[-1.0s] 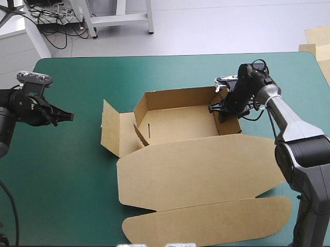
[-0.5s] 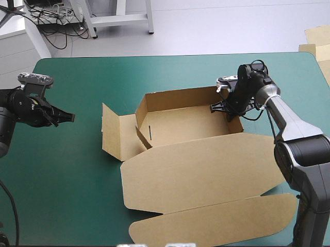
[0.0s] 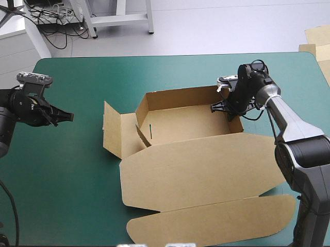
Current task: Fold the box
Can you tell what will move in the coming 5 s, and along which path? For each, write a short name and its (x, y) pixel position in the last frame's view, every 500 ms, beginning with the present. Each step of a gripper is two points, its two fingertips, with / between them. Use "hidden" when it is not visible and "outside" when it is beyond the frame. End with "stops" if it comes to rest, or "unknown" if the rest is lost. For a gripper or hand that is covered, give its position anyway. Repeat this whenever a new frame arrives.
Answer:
brown cardboard box: (197, 166) (201, 153) (205, 140) (206, 142) (206, 148) (194, 153) (177, 159) (163, 164) (151, 166) (142, 167) (135, 167)
left gripper: (52, 119)/(55, 120) (76, 118)/(78, 120) (101, 116)/(101, 120) (118, 110)/(118, 114) (129, 104)/(129, 108) (132, 105)/(132, 109) (127, 113)/(127, 116) (120, 122)/(120, 125) (109, 125)/(110, 128) (96, 125)/(99, 127) (86, 126)/(91, 126)
right gripper: (229, 120)/(234, 118) (241, 109)/(245, 107) (253, 97)/(256, 96) (254, 101)/(258, 100) (246, 108)/(250, 106) (227, 109)/(231, 107) (208, 111)/(212, 109) (193, 114)/(197, 113) (184, 117)/(188, 116) (178, 120)/(183, 118) (174, 122)/(179, 120)

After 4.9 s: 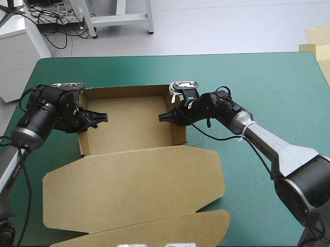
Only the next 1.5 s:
brown cardboard box: (135, 167) (142, 167) (161, 168) (175, 169)
left gripper: (86, 126)/(91, 126) (93, 124)/(98, 125) (114, 122)/(118, 123) (128, 122)/(133, 123)
right gripper: (174, 122)/(179, 120) (180, 122)/(185, 120) (199, 121)/(204, 120) (213, 121)/(218, 120)

